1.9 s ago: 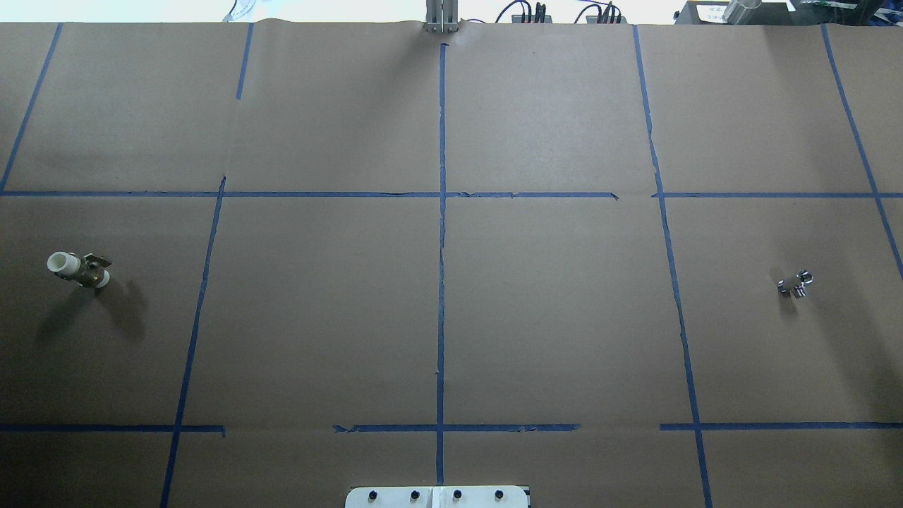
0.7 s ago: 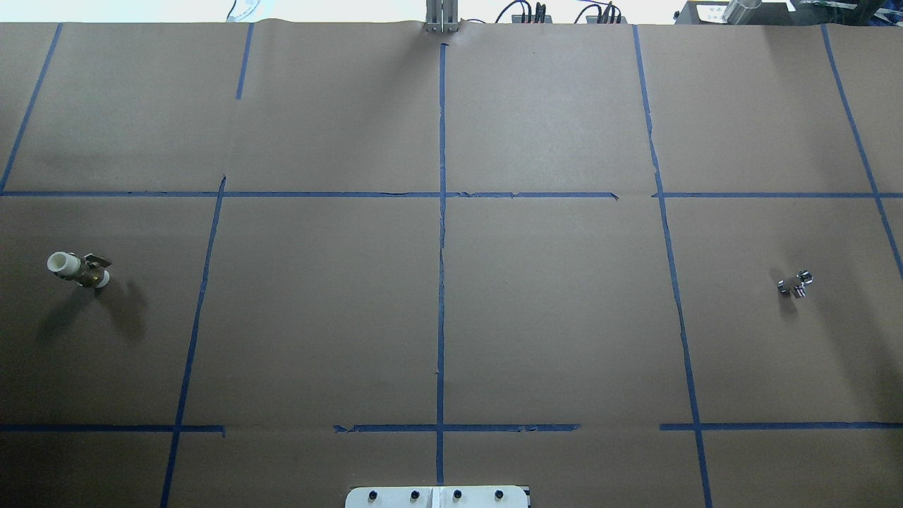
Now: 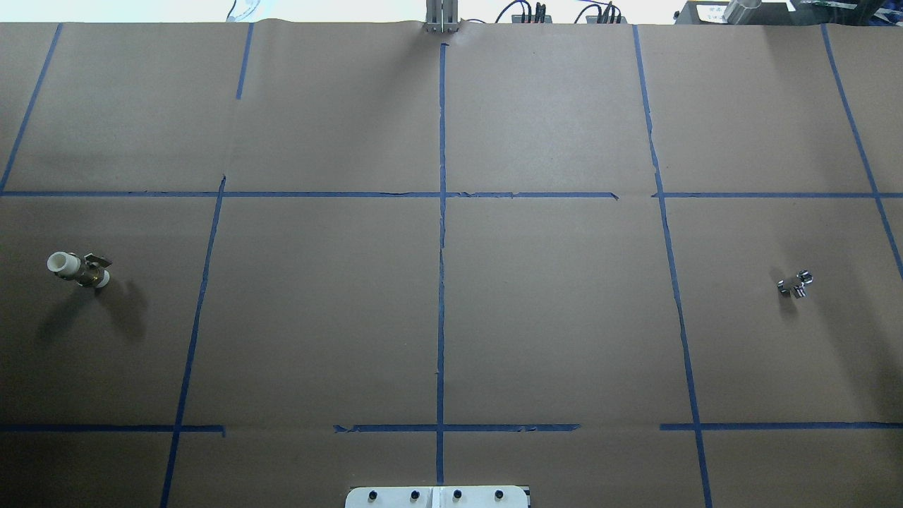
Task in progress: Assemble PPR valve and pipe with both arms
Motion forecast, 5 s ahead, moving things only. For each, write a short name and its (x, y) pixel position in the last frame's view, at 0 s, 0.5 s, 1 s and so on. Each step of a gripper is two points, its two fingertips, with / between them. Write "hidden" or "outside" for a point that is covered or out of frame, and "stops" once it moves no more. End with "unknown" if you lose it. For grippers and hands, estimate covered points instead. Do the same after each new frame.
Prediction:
white and brass PPR valve: (80, 270) (80, 270) (80, 270) (80, 270) (80, 270) (82, 270) (92, 265) (166, 237) (319, 265) (414, 281) (438, 283)
robot's left gripper: outside outside (31, 254)/(85, 249) (47, 264)/(102, 261) (48, 267)/(100, 264) (63, 269)/(87, 267) (68, 265)/(90, 263) (139, 229)/(160, 228) (309, 257)/(332, 256) (414, 277)/(437, 276) (428, 277)/(450, 276)

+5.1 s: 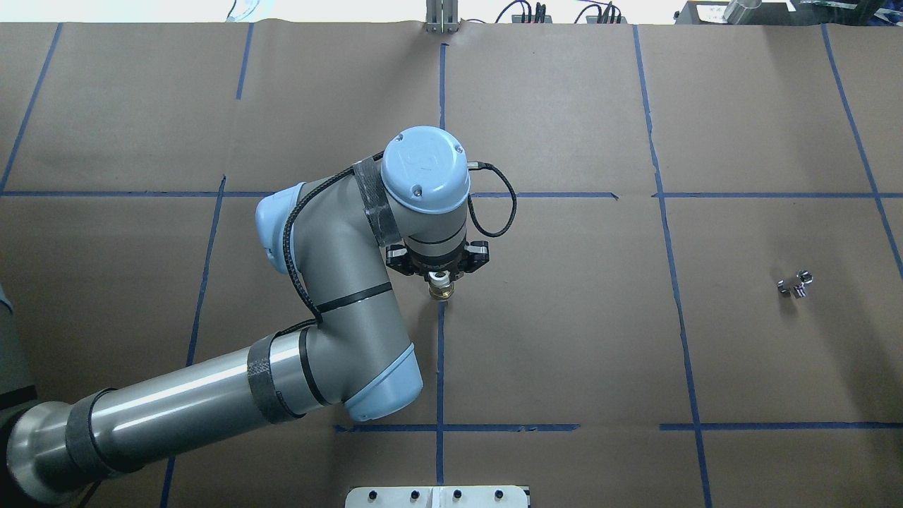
robot's left gripper: (430, 276)/(452, 275) (435, 276)/(456, 275) (433, 273)/(455, 273) (431, 271)/(453, 271) (418, 271)/(467, 270) (417, 266)/(474, 263) (375, 256)/(435, 249) (358, 255)/(417, 246) (356, 255)/(415, 246) (353, 257)/(412, 248) (350, 258)/(409, 250)
robot's right gripper: outside outside outside outside outside outside (828, 257)/(879, 253) (784, 275)/(832, 272) (773, 285)/(821, 281) (777, 287)/(810, 285) (777, 281)/(791, 280)

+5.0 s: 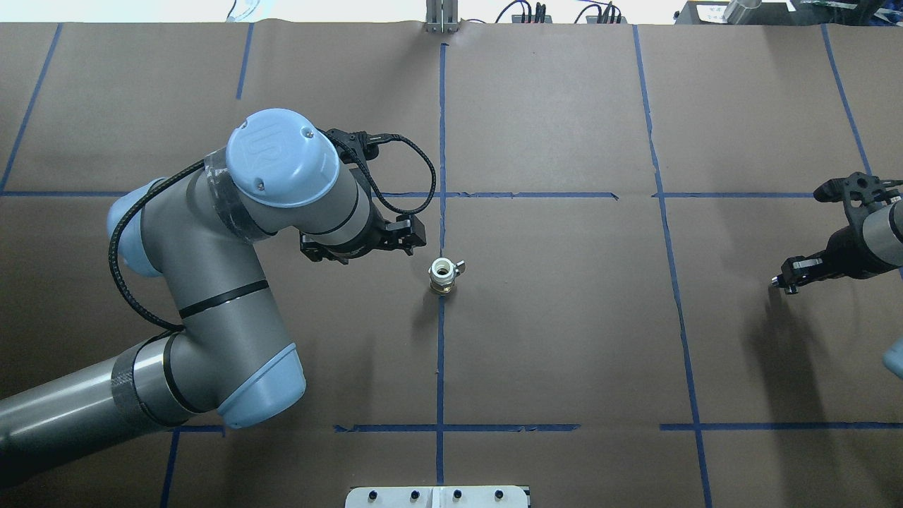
chrome pipe fitting: (787, 279) (710, 256) (597, 247) (491, 257) (444, 263) stops
robot's left gripper: (350, 258)/(409, 250) (344, 259)/(402, 251) (304, 268)/(363, 262) (271, 275)/(330, 270) stops
robot's right gripper: (778, 282)/(792, 280) (719, 259)/(733, 259) (567, 247)/(582, 251) (445, 254)/(462, 261) (431, 261)/(447, 267) (433, 262)/(449, 268) (434, 266)/(450, 272) (435, 268)/(451, 274) (435, 267)/(451, 273) (432, 266)/(454, 274) (422, 261)/(461, 275)

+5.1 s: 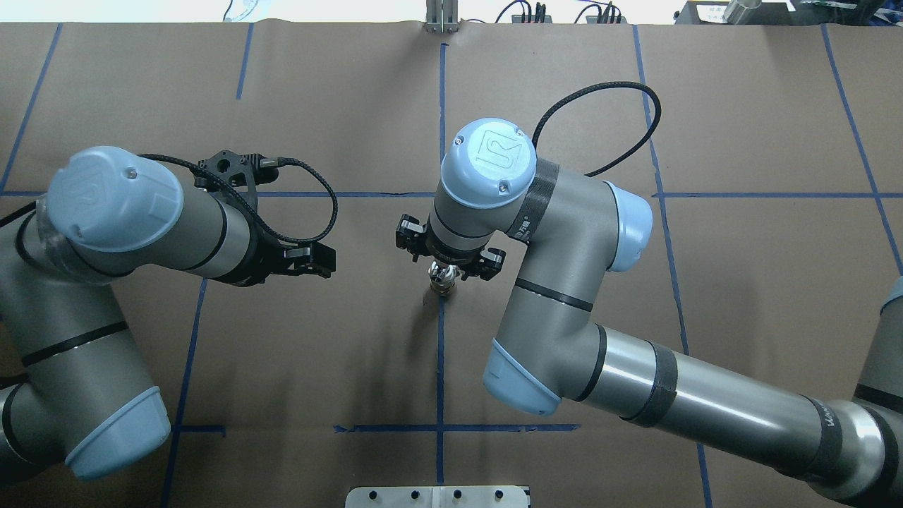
robot's left gripper: (269, 276)/(328, 271) (258, 270)/(317, 267) (189, 246)/(247, 253) (52, 215)/(107, 232) outside outside outside outside outside stops
robot's right gripper: (419, 259)/(461, 274) (437, 243)/(495, 266) (556, 238)/(615, 255) (711, 221)/(771, 225) (882, 197)/outside outside outside outside outside outside outside

